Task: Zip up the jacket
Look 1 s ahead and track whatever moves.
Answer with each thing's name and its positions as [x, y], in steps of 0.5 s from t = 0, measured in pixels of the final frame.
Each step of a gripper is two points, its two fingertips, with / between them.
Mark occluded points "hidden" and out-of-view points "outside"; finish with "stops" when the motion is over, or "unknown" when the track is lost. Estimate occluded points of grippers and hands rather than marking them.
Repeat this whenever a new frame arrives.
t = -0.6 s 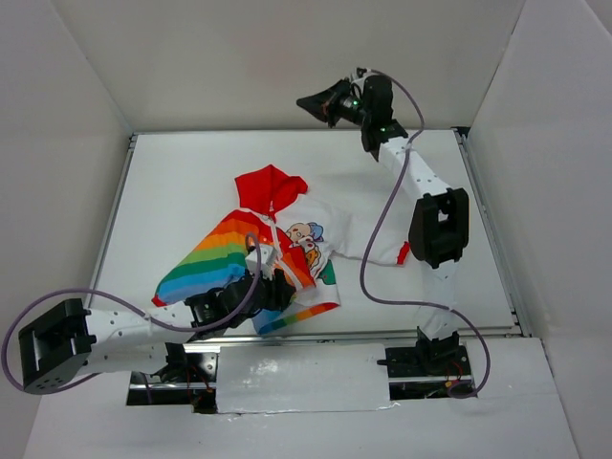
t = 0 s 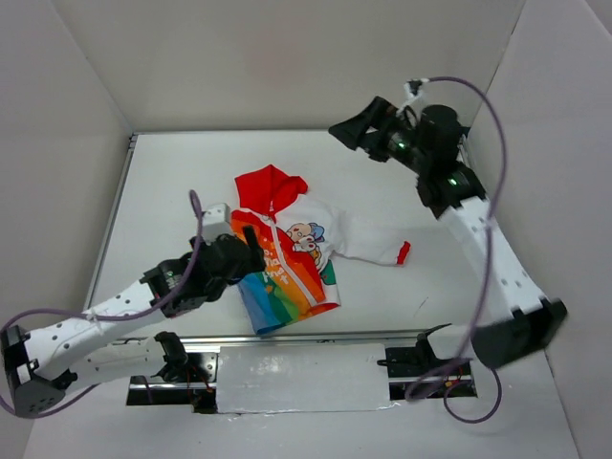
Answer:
robot's left gripper: [227, 255]/[260, 249] [144, 237]/[178, 217] [120, 259]/[155, 239]
robot's right gripper: [331, 130]/[352, 140] [432, 219]/[462, 222] [446, 244]/[478, 250]

